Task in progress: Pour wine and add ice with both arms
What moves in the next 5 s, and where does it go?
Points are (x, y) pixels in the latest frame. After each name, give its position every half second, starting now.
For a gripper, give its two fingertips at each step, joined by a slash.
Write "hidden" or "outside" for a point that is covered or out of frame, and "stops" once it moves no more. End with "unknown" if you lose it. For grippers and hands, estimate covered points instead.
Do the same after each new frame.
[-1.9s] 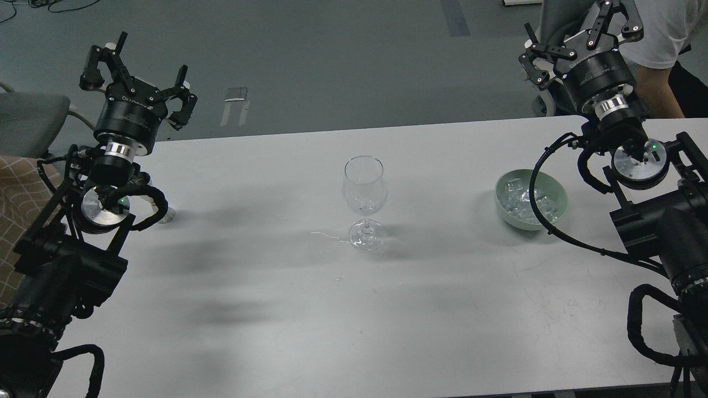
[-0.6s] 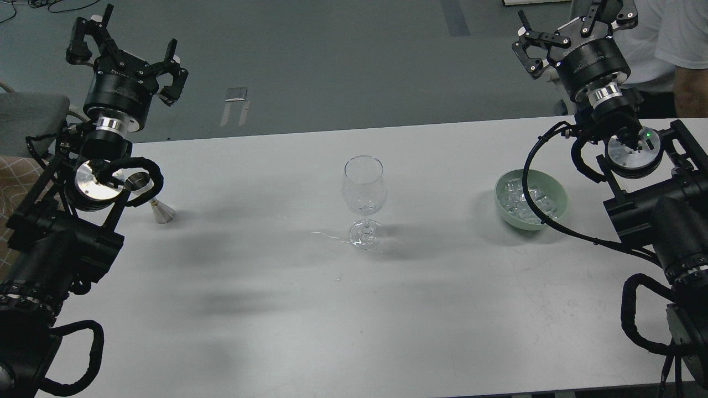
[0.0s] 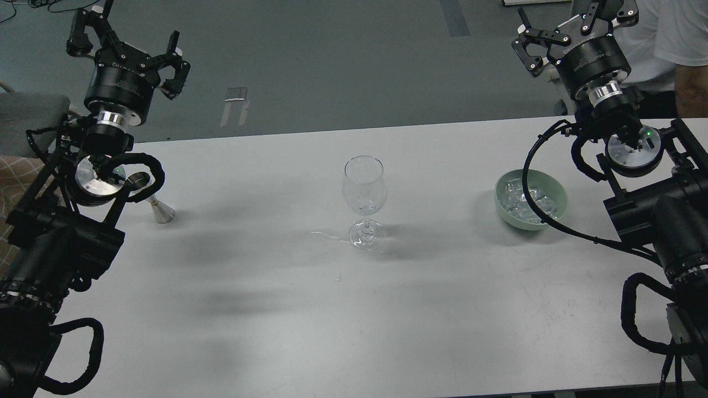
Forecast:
robot's left gripper: (112, 1)/(172, 33) (116, 10)/(178, 42) (51, 73)/(126, 99) outside/(76, 173) (17, 194)/(93, 202) (25, 199)/(99, 206) (89, 220)/(144, 226) (112, 215)/(161, 218) (117, 209)/(161, 211) (121, 206)/(161, 208) (124, 202)/(162, 203)
robot's right gripper: outside/(523, 11) outside/(537, 14) outside/(538, 23) outside/(543, 34) (601, 14)/(543, 49) (604, 19)/(546, 53) (609, 19)/(550, 53) (615, 28)/(557, 62) (615, 33)/(557, 66) (617, 41)/(560, 74) (625, 43)/(567, 75)

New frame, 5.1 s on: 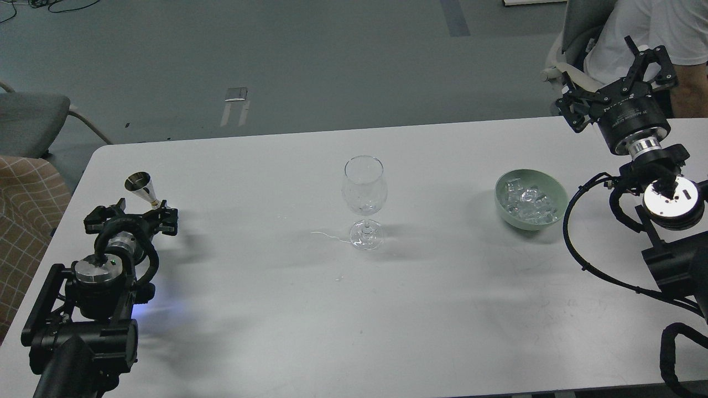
steel jigger: (150, 198) (150, 198) (150, 198) (150, 198) (149, 196) (148, 194) (148, 166) (170, 112) (191, 78) (226, 90) (265, 118)
robot's left gripper: (124, 202)/(162, 203) (127, 198)/(164, 198) (132, 196)/(163, 196) (134, 190)/(165, 190) (143, 189)/(158, 189) (143, 187)/(158, 187) (149, 158)/(155, 158) (174, 107)/(176, 107) (199, 77)/(199, 77) (243, 92)/(243, 92) (277, 116)/(277, 116)
robot's right gripper: (625, 43)/(568, 75) (626, 43)/(569, 75) (628, 41)/(570, 73) (627, 37)/(570, 69) (628, 34)/(570, 67) (628, 34)/(570, 67) (634, 33)/(576, 67) (643, 30)/(584, 64) (643, 31)/(583, 65) (642, 32)/(583, 65) (644, 37)/(585, 70)

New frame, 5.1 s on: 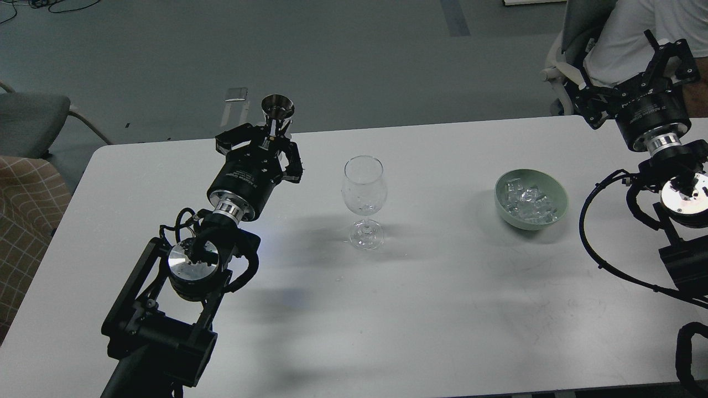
steel jigger: (274, 125) (285, 136) (294, 140) (302, 144) (308, 147) (313, 146) (315, 143) (315, 140) (316, 132) (318, 127) (324, 131)
robot's left gripper: (280, 119)/(280, 119) (293, 130)/(293, 130) (300, 135)/(300, 135) (309, 136)/(309, 136) (314, 136)/(314, 136) (321, 135)/(321, 135) (321, 132)/(321, 132) (321, 128)/(321, 128) (324, 114)/(324, 114) stops
robot's right gripper: (644, 37)/(585, 70) (646, 37)/(586, 70) (649, 36)/(589, 69) (654, 35)/(594, 69) (655, 35)/(594, 69) (656, 35)/(595, 69) (656, 39)/(596, 73) (656, 39)/(596, 73) (655, 39)/(595, 72) (656, 36)/(595, 70) (660, 34)/(599, 68)

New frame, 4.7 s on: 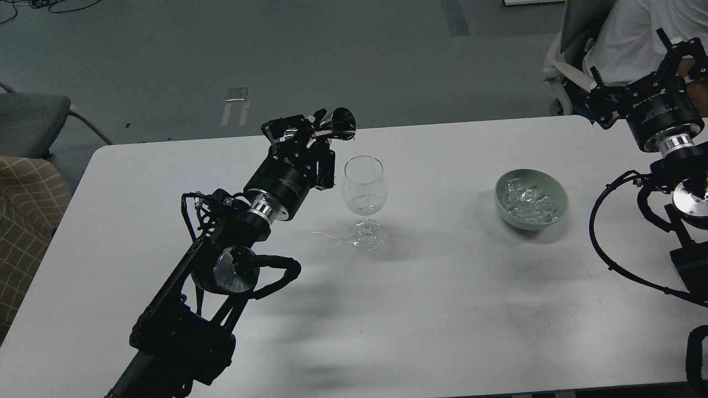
steel jigger: (320, 129) (328, 133) (337, 137) (336, 140) (331, 141) (326, 141) (325, 142) (328, 143) (329, 144) (328, 142) (330, 132)
robot's left gripper: (326, 116)/(326, 116) (326, 118)/(326, 118) (347, 121)/(347, 121) (344, 127)/(344, 127) (331, 126)/(331, 126) (330, 124)/(330, 124) (328, 124)/(328, 124) (332, 127)/(332, 127) (345, 130)/(345, 130) (336, 126)/(336, 126) (340, 114)/(340, 114)
robot's right gripper: (657, 36)/(596, 70) (664, 33)/(602, 67) (665, 32)/(603, 66) (665, 31)/(603, 66) (665, 31)/(603, 66) (665, 31)/(603, 65) (666, 31)/(603, 66) (668, 29)/(605, 63) stops

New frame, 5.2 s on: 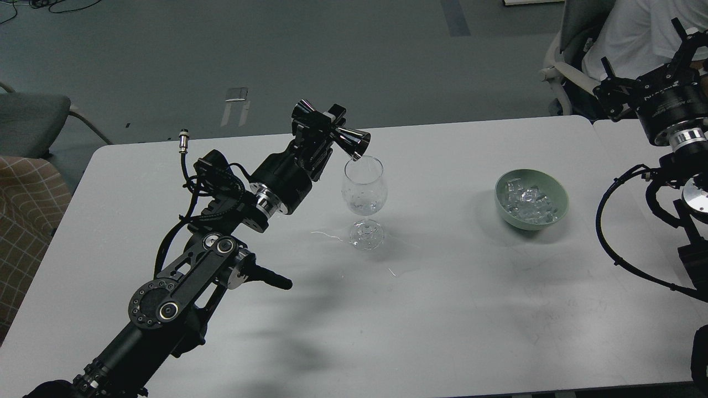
steel jigger: (331, 128) (310, 124) (201, 93) (133, 150) (135, 168) (139, 178) (144, 192) stops
robot's left gripper: (339, 112)/(339, 112) (324, 110)/(324, 110) (204, 74)/(204, 74) (135, 145)/(135, 145) (137, 168)/(137, 168) (137, 175)/(147, 175) (126, 177)/(153, 177) (119, 179)/(160, 180) (107, 158)/(158, 160) (78, 74)/(140, 86) (103, 5)/(163, 41)
robot's right gripper: (671, 26)/(607, 60) (672, 25)/(608, 60) (676, 33)/(613, 69) (687, 42)/(625, 78) (699, 39)/(636, 77) (691, 43)/(629, 80) (689, 47)/(628, 84) (685, 47)/(625, 84) (682, 52)/(622, 89) (691, 28)/(628, 69) (665, 17)/(635, 70)

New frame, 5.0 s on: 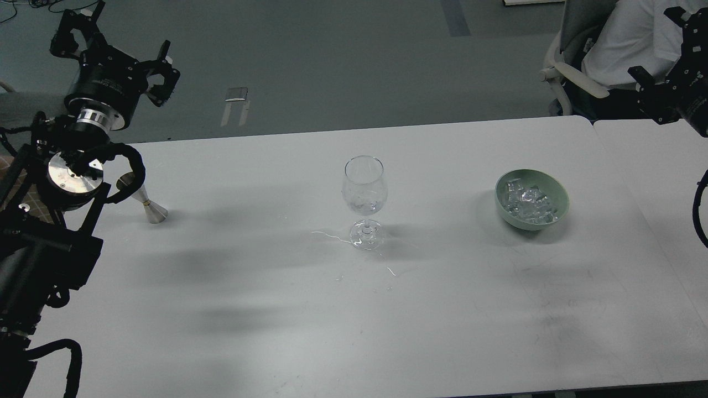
clear ice cube: (527, 199) (527, 199) (527, 199) (527, 199) (527, 199) (527, 199) (527, 199) (524, 198) (526, 188) (532, 165) (512, 137)
robot's left gripper: (103, 5)/(163, 41) outside/(139, 20) outside/(147, 31) (79, 8)/(146, 38) (68, 19)/(136, 43) stops
robot's right gripper: (663, 19)/(635, 72) (627, 35)/(643, 71) (566, 134)/(589, 143) (535, 161)/(560, 164) (525, 178)/(546, 180) (519, 178)/(540, 179) (522, 190)/(541, 189) (516, 197)/(533, 196) (519, 199)/(527, 199) (530, 182)/(539, 182) (500, 140)/(509, 139)

